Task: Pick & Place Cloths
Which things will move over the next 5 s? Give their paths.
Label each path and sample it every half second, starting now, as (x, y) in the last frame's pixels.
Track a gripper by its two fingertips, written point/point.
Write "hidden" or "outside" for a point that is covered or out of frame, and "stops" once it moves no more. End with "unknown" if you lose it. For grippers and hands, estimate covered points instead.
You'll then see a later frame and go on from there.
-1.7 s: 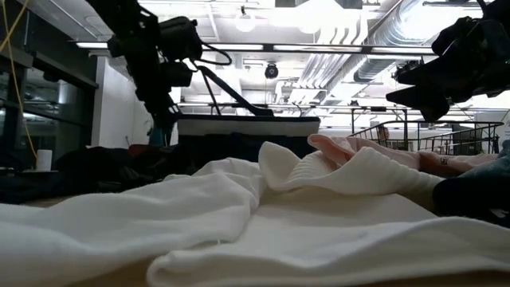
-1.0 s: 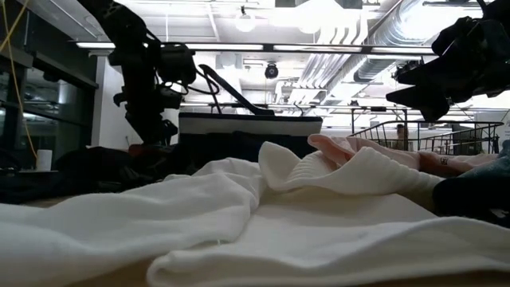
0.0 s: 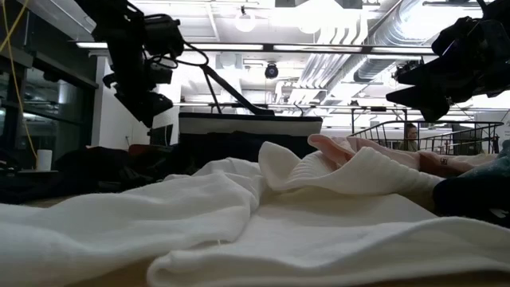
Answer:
pink sock: (398, 158) (398, 158) (398, 158) (398, 158) (398, 158) (398, 158) (398, 158) (398, 158) (397, 158) (391, 154) (345, 104)
robot's left gripper: (142, 119)/(150, 125) (162, 110)/(162, 110) (174, 74)/(174, 74) (169, 62)/(169, 62) (157, 67)/(157, 67) (152, 43)/(152, 43) (147, 31)/(147, 31) stops
robot's right gripper: (398, 82)/(388, 98) (398, 82)/(388, 99) (398, 82)/(388, 99) (398, 82)/(388, 99) (397, 65)/(388, 92) (385, 41)/(382, 67) (411, 69)/(401, 88) (441, 148)/(425, 149) (424, 172)/(414, 169) (415, 173)/(414, 173) (357, 76)/(357, 76)

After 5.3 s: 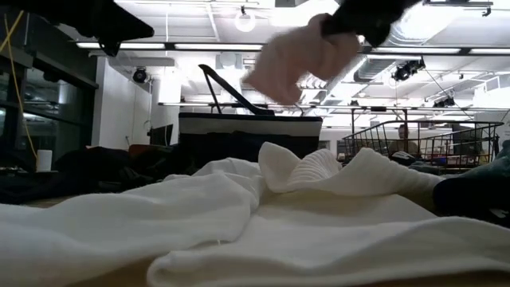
pink sock: (301, 57) (275, 47) (249, 37) (230, 39) (211, 42) (203, 42) (188, 46) (163, 60) (137, 93) (131, 127) (138, 133)
robot's left gripper: (154, 31)/(153, 30) (180, 21)/(176, 1) (199, 22)/(197, 3) (213, 21)/(213, 2) (220, 25)/(223, 10) (222, 19)/(222, 18) (218, 25)/(218, 25) (167, 46)/(167, 46) (149, 92)/(149, 92) (136, 134)/(136, 134) (142, 144)/(142, 144)
robot's right gripper: (316, 31)/(316, 31) (286, 9)/(286, 9) (270, 17)/(270, 18) (244, 15)/(245, 15) (225, 4)/(226, 4) (225, 2)/(226, 3) outside/(241, 9) outside/(274, 17) outside/(274, 19) (267, 0)/(275, 22) (268, 5)/(276, 26)

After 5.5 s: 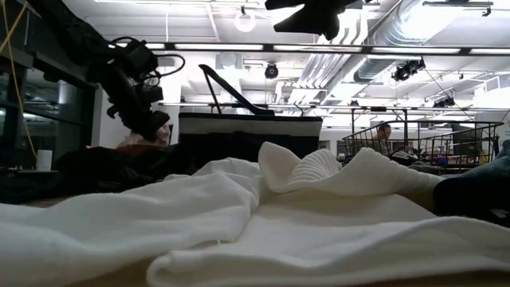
pink sock: (145, 139) (145, 140) (143, 149) stops
robot's left gripper: (153, 139)/(153, 139) (150, 144)/(150, 144) (150, 161)/(150, 161) (148, 168)/(148, 168) (150, 159)/(151, 161) (146, 145)/(152, 148) (133, 141)/(136, 139) (119, 156)/(119, 156) (118, 149)/(118, 149) (123, 149)/(123, 149) (118, 158)/(118, 158)
robot's right gripper: (269, 6)/(276, 27) (269, 6)/(276, 27) (269, 5)/(276, 27) (271, 11)/(278, 32) (271, 11)/(278, 33) (271, 11)/(278, 33) (271, 12)/(279, 34) stops

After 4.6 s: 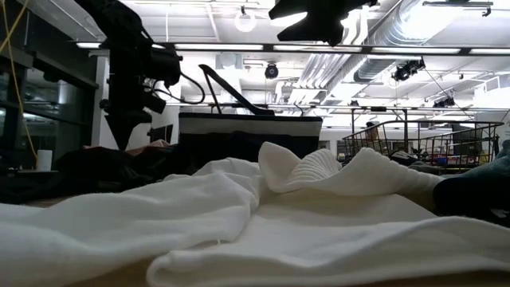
robot's left gripper: (122, 148)/(122, 148) (115, 160)/(115, 160) (114, 153)/(114, 153) (134, 145)/(134, 145) (126, 159)/(126, 159) (127, 162)/(127, 162) (130, 140)/(137, 143) (135, 119)/(144, 120) (145, 103)/(154, 99) (162, 92)/(169, 86) (170, 80)/(173, 71)
robot's right gripper: (273, 16)/(280, 37) (272, 15)/(280, 37) (272, 15)/(280, 37) (272, 15)/(280, 37) (272, 15)/(280, 37) (273, 16)/(280, 37) (273, 17)/(280, 38) (284, 38)/(290, 55) (338, 97)/(343, 105) (372, 140)/(380, 142) (393, 164)/(384, 161)

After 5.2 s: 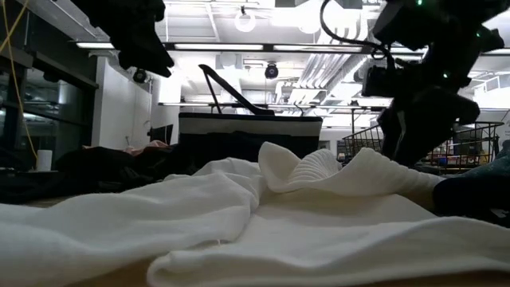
dark gray socks: (405, 170) (406, 171) (406, 173) (392, 137) (374, 92) (355, 46) (385, 73) (416, 100) (419, 128) (416, 140) (413, 151)
white ribbed sock: (347, 174) (347, 174) (347, 174) (346, 177) (346, 182) (346, 187) stops
robot's left gripper: (169, 75)/(172, 65) (163, 72)/(165, 64) (160, 80)/(162, 72) stops
robot's right gripper: (390, 172)/(379, 169) (397, 187)/(388, 182) (401, 205)/(393, 199) (370, 168)/(370, 168) (353, 65)/(353, 66) (361, 2)/(362, 2) (389, 6)/(389, 5) (410, 59)/(411, 59) (407, 104)/(408, 104) (407, 111)/(411, 108) (402, 107)/(411, 100)

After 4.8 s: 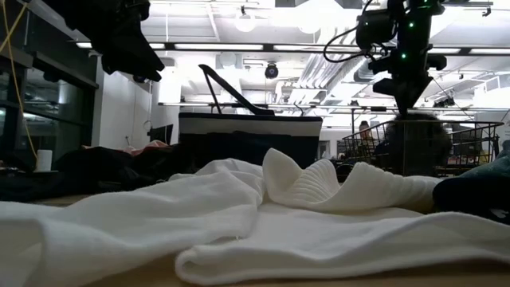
dark gray socks: (414, 147) (411, 157) (408, 165) stops
black garment: (124, 168) (124, 168) (124, 168) (124, 169) (123, 169) (125, 160) (141, 127) (167, 105) (184, 91) (201, 76) (211, 68)
robot's left gripper: (160, 77)/(162, 68) (138, 99)/(143, 93) (107, 134)/(114, 134) (99, 154)/(108, 155) (89, 168)/(96, 169) (122, 143)/(122, 143) (168, 41)/(168, 41) outside outside outside outside
robot's right gripper: (404, 111)/(410, 106) (394, 100)/(407, 97) (373, 79)/(382, 85) (367, 64)/(372, 73) (369, 60)/(372, 70) (359, 51)/(362, 63) (323, 8)/(323, 25) (276, 14)/(279, 27) outside/(265, 11) outside/(264, 8) (235, 16)/(242, 12)

